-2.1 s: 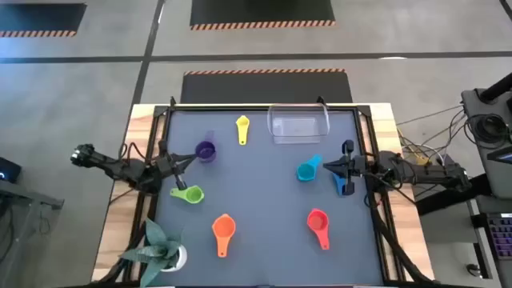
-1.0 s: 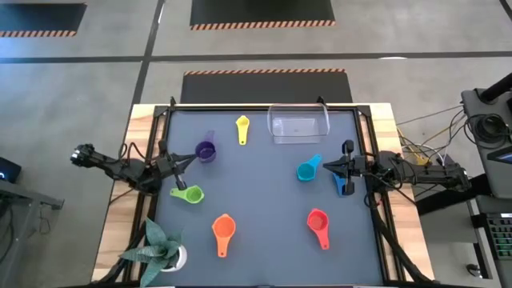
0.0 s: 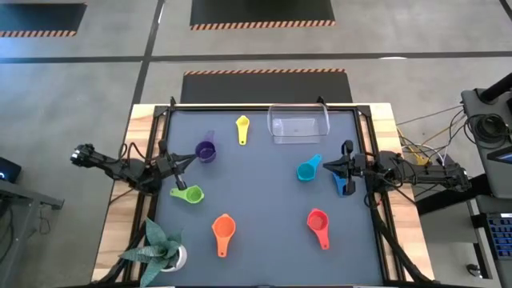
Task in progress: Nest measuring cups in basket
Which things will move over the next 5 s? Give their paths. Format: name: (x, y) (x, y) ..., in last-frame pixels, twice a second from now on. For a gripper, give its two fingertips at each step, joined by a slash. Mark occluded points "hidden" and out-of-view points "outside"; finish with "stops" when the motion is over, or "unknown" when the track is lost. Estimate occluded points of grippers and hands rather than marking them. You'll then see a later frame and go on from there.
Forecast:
robot's left gripper: (196, 156)/(196, 156) (196, 156)/(196, 156) (179, 143)/(179, 143) (167, 146)/(167, 146) (164, 148)/(164, 148) (163, 146)/(163, 146) (163, 146)/(163, 146) (163, 146)/(163, 146) (163, 146)/(163, 146) (169, 150)/(169, 150) (194, 160)/(194, 160)
robot's right gripper: (319, 168)/(319, 168) (320, 166)/(320, 166) (324, 156)/(324, 156) (320, 155)/(320, 155) (307, 148)/(307, 148) (279, 157)/(279, 157) (254, 180)/(254, 180) (241, 193)/(241, 193) (233, 207)/(233, 207) (225, 214)/(225, 214) (223, 216)/(223, 216)

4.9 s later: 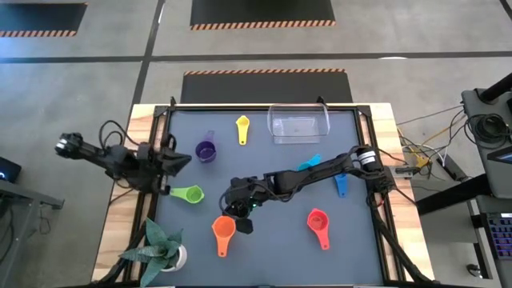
orange measuring cup: (223, 231) (223, 231) (223, 231) (223, 231) (223, 231) (223, 231) (226, 230) (234, 224) (228, 194) (222, 164) (220, 146)
robot's right gripper: (223, 215)/(223, 215) (220, 221)/(220, 221) (229, 227)/(229, 227) (228, 223)/(228, 223) (226, 221)/(227, 213) (228, 221)/(229, 213) (230, 221)/(231, 216) (230, 218)/(230, 218) (231, 192)/(231, 192) (218, 151)/(218, 151) (216, 133)/(216, 133)

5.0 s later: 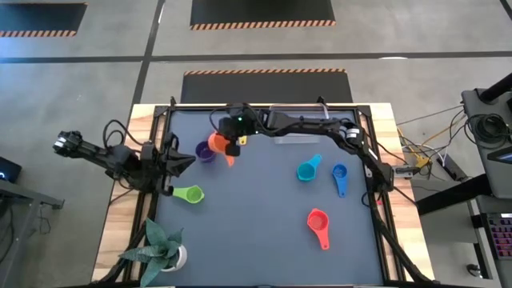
orange measuring cup: (220, 146) (221, 138) (217, 130) (208, 129) (206, 136) (209, 144) (208, 145) (208, 149) stops
robot's left gripper: (195, 159)/(195, 159) (186, 152)/(186, 152) (177, 146)/(177, 146) stops
robot's right gripper: (216, 133)/(216, 133) (214, 127)/(214, 127) (209, 121)/(209, 121) (204, 116)/(204, 116) (203, 123)/(203, 123) (206, 132)/(206, 132) (209, 134)/(209, 134) (208, 137)/(208, 137) stops

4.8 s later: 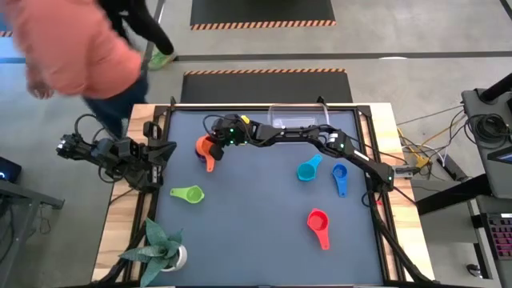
robot's left gripper: (176, 145)/(176, 145) (176, 145)/(176, 145) (176, 145)/(176, 145) (182, 148)/(182, 148) (213, 163)/(213, 163) (222, 191)/(222, 191) (210, 187)/(210, 187) (212, 173)/(212, 173) (222, 165)/(222, 165) (234, 166)/(234, 166) (225, 168)/(225, 168)
robot's right gripper: (206, 137)/(206, 136) (205, 139)/(207, 135) (204, 141)/(207, 135) (208, 134)/(209, 129) (242, 146)/(242, 145) (268, 149)/(268, 149) (279, 141)/(279, 141) (278, 143)/(278, 143) stops

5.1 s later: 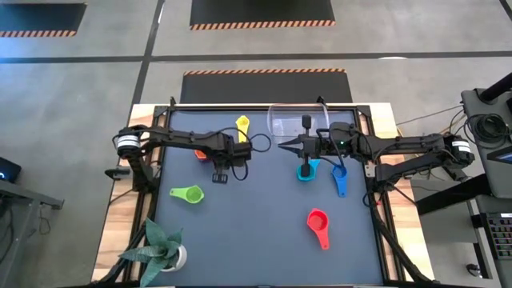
robot's left gripper: (225, 162)/(225, 162) (230, 152)/(230, 152) (223, 131)/(223, 131) (206, 122)/(206, 122) (199, 126)/(199, 126) (198, 128)/(198, 128) (199, 129)/(199, 129) (199, 129)/(199, 129) (198, 131)/(198, 131) stops
robot's right gripper: (278, 146)/(278, 146) (278, 146)/(278, 146) (276, 145)/(276, 145) (246, 140)/(246, 140) (229, 144)/(229, 144) (222, 153)/(222, 153) (222, 157)/(222, 157) (223, 162)/(223, 162) (224, 162)/(224, 162) (225, 157)/(225, 157) (222, 146)/(222, 146)

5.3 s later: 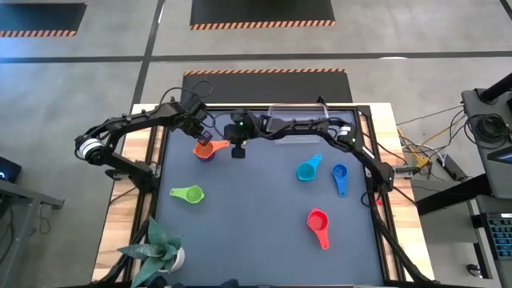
robot's left gripper: (201, 132)/(201, 132) (201, 132)/(201, 132) (202, 132)/(202, 132) (206, 128)/(206, 128) (223, 131)/(223, 131) (235, 144)/(235, 144) (234, 144)/(234, 144) (225, 137)/(225, 137) (220, 134)/(220, 134) (218, 131)/(218, 131) (225, 135)/(225, 135)
robot's right gripper: (223, 137)/(223, 137) (227, 151)/(227, 151) (221, 139)/(221, 139) (224, 144)/(224, 144) (238, 148)/(238, 148) (246, 145)/(246, 145) (251, 140)/(251, 140) stops

